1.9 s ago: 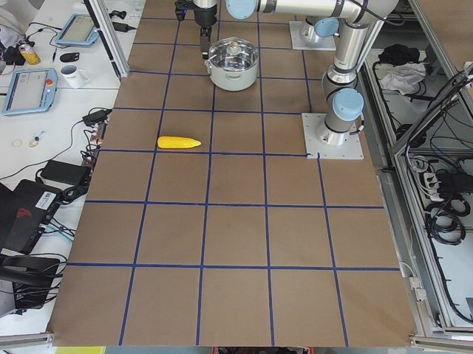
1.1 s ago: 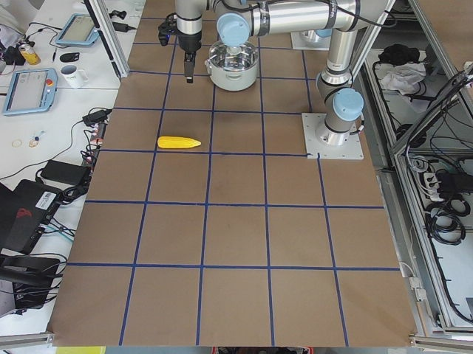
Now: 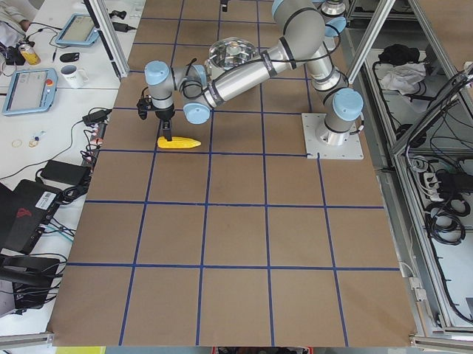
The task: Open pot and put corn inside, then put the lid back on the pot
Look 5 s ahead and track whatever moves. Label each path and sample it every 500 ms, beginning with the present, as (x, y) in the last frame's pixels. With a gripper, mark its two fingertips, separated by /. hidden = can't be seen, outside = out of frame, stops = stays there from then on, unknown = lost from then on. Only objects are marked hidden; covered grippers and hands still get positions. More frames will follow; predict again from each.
yellow corn cob: (178, 142) (178, 142) (178, 142) (178, 142) (181, 137) (187, 112) (194, 86) (204, 61) (222, 43) (233, 48) (234, 51)
robot's left gripper: (171, 140)/(170, 124) (168, 142)/(166, 126) (170, 144)/(168, 128) (170, 146)/(170, 130) (170, 145)/(171, 136) (172, 142)/(172, 134) (177, 109)/(176, 103) (195, 63)/(194, 58) (215, 45)/(214, 40) (228, 55)/(226, 50) (228, 56)/(227, 52)
robot's right gripper: (224, 8)/outside (225, 37)/(229, 25) (230, 51)/(233, 40) (230, 51)/(233, 43) (229, 49)/(231, 43) (228, 26)/(229, 20) outside outside stops

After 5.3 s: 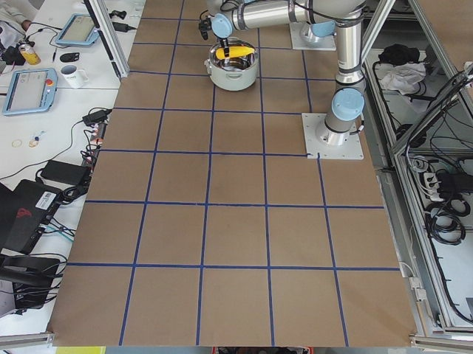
robot's left gripper: (226, 56)/(225, 51) (228, 56)/(224, 44) (212, 53)/(210, 40) (204, 64)/(202, 52) (202, 68)/(202, 54) (203, 68)/(203, 53) stops
robot's right gripper: outside outside outside outside (227, 15)/(228, 9) (228, 42)/(230, 35) (230, 49)/(231, 42) stops

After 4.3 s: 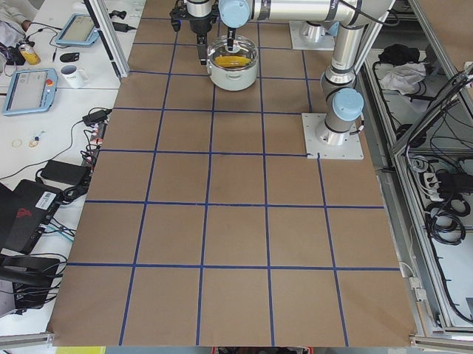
robot's right gripper: (229, 49)/(230, 42) (229, 50)/(230, 43) (229, 50)/(230, 43) (229, 51)/(230, 44) (229, 51)/(231, 41) (229, 51)/(231, 39) (229, 51)/(230, 42) (229, 50)/(230, 43) (229, 50)/(230, 43) (228, 49)/(230, 37) (227, 22)/(229, 11)

